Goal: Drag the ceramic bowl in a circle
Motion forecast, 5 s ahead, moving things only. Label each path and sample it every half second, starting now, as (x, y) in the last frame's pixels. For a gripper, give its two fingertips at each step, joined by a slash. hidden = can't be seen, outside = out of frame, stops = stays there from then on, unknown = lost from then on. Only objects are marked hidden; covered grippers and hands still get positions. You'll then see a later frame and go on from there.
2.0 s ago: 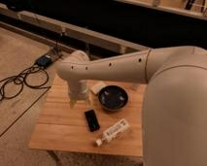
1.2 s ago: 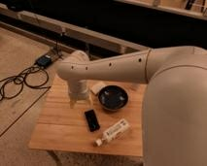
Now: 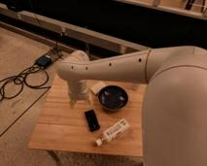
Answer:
black ceramic bowl: (113, 98) (113, 98) (113, 98) (113, 98) (113, 98) (113, 98) (111, 97) (106, 96) (98, 99) (94, 104) (103, 108)
black smartphone: (92, 120) (92, 120) (92, 120) (92, 120) (92, 120) (92, 120) (92, 120) (92, 120) (92, 122) (92, 126) (92, 126)
white rectangular sponge: (99, 88) (99, 88) (99, 88) (99, 88) (99, 88) hidden hidden hidden (94, 86) stops
robot's right gripper: (73, 110)/(93, 107) (74, 109)/(93, 107) (83, 103)/(101, 101) (88, 100)/(105, 97) (90, 102)/(106, 99) (92, 105)/(104, 103) (98, 103)/(99, 102) (92, 100)/(93, 100) (80, 103)/(81, 103) (77, 110)/(78, 109) (87, 111)/(88, 111)

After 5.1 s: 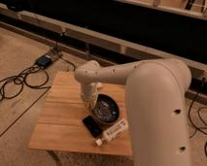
black ceramic bowl: (105, 109) (118, 107) (122, 100) (116, 97) (105, 97) (93, 98) (96, 104) (104, 109) (116, 108) hidden hidden
robot's right gripper: (89, 111)/(90, 110) (102, 106)/(104, 106) (109, 99)/(110, 99) (103, 93)/(105, 93) (90, 94)/(91, 94) (77, 101)/(78, 100) (79, 108)/(80, 107) (87, 111)/(89, 111) (101, 108)/(102, 108) (108, 101)/(109, 101) (105, 96)/(106, 95)

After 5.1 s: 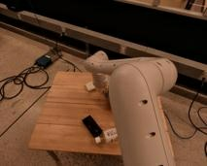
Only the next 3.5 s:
black ceramic bowl: hidden (111, 91) (99, 95) (97, 100) (103, 105) (110, 108) (117, 105) (119, 102)
robot's right gripper: (103, 95)/(104, 95) (95, 94)/(96, 93) (84, 99)/(85, 98) (80, 105)/(82, 104) (85, 110)/(87, 110) (95, 109)/(96, 109) (102, 106)/(104, 106) (103, 103)/(106, 103)

